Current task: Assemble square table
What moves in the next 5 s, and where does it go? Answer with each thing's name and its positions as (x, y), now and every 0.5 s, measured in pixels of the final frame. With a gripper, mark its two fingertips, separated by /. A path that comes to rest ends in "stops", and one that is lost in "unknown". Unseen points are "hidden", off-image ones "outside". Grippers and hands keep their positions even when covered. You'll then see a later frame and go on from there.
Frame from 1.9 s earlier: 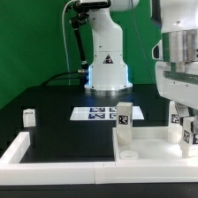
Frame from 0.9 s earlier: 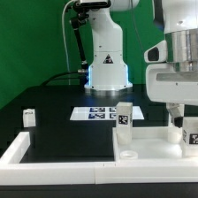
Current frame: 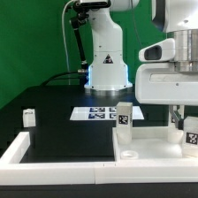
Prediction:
gripper: (183, 130)/outside (184, 129)/(196, 133) (189, 128)/(192, 133) (188, 126)/outside (181, 127)/outside (172, 131)/outside (183, 131)/outside (185, 128)/(194, 132) (189, 129)/(189, 134) (190, 126)/(186, 136) (167, 104)/(165, 110)

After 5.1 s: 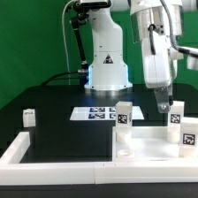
gripper: (168, 106)/(166, 112) (168, 107)/(166, 113) (167, 107)/(165, 113) (142, 95)/(147, 96) (116, 92)/(134, 90) (84, 95)/(110, 94) (48, 98)/(78, 97) (36, 100)/(66, 98) (40, 108)/(68, 104) (39, 107)/(65, 101) (17, 104)/(43, 97)

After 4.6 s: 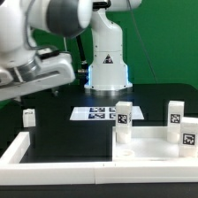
white table leg with markers: (29, 118) (29, 118) (29, 118) (29, 118) (29, 118) (29, 118) (32, 108) (35, 99) (42, 92) (56, 89) (70, 86)
gripper: (29, 103)/(55, 97) (17, 104)/(42, 97) (15, 114)/(40, 107) (14, 118)/(39, 112) (14, 123)/(39, 117) (21, 121)/(32, 119) (21, 121)/(32, 119) (37, 97)/(49, 94) (31, 95)/(43, 92) (38, 87)/(52, 85) (63, 85)/(78, 83)

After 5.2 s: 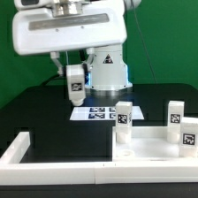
white table leg with markers: (76, 85) (83, 92) (89, 98) (103, 103) (120, 106) (124, 115) (126, 123) (125, 130) (127, 134) stops
gripper: (68, 76)/(83, 74) (61, 82)/(76, 82) (92, 89)/(109, 88) (96, 94)/(112, 94) (110, 91)/(126, 90) (118, 99)/(134, 98) (117, 110)/(132, 110) (116, 118)/(132, 118) (121, 121)/(137, 122) (121, 120)/(137, 121) (112, 120)/(147, 122)

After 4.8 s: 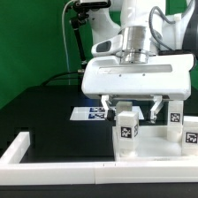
gripper: (114, 120)/(145, 122) (112, 120)/(147, 122) (119, 113)/(154, 110) (117, 119)/(152, 117) (114, 124)/(147, 125) (121, 124)/(135, 126) (130, 125)/(131, 129) (123, 125)/(133, 132) (116, 126)/(142, 130) (119, 127)/(140, 128) (127, 126)/(139, 129)

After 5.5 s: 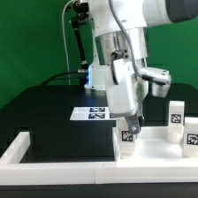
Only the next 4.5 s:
gripper: (138, 128)/(136, 132) (127, 127)/(139, 134) (115, 128)/(144, 131) (111, 130)/(138, 132) (121, 129)/(128, 133) (126, 129)/(121, 134) (126, 128)/(137, 137) (118, 129)/(143, 135) (123, 130)/(136, 134) (128, 129)/(130, 136)

